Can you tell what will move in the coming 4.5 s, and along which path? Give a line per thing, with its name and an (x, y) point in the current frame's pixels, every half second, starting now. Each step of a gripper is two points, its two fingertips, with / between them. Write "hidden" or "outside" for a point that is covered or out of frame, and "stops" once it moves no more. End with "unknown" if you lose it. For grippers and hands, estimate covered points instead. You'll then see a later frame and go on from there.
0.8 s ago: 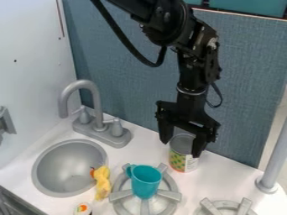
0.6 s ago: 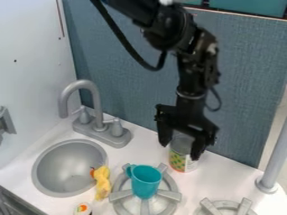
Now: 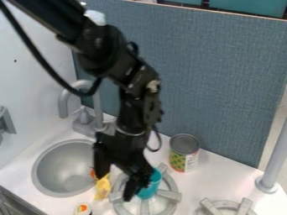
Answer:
toy sushi roll: (83, 211) (83, 211) (82, 211) (80, 211) (83, 201) (148, 184) (200, 200) (227, 213) hidden hidden
black robot gripper: (100, 178)/(127, 200) (74, 186)/(98, 205) (70, 198)/(92, 209) (65, 210)/(87, 213) (73, 206)/(85, 213) (139, 188)/(151, 199) (188, 202)/(204, 209) (215, 213)/(233, 213) (210, 208)/(234, 213) (202, 200)/(232, 213)

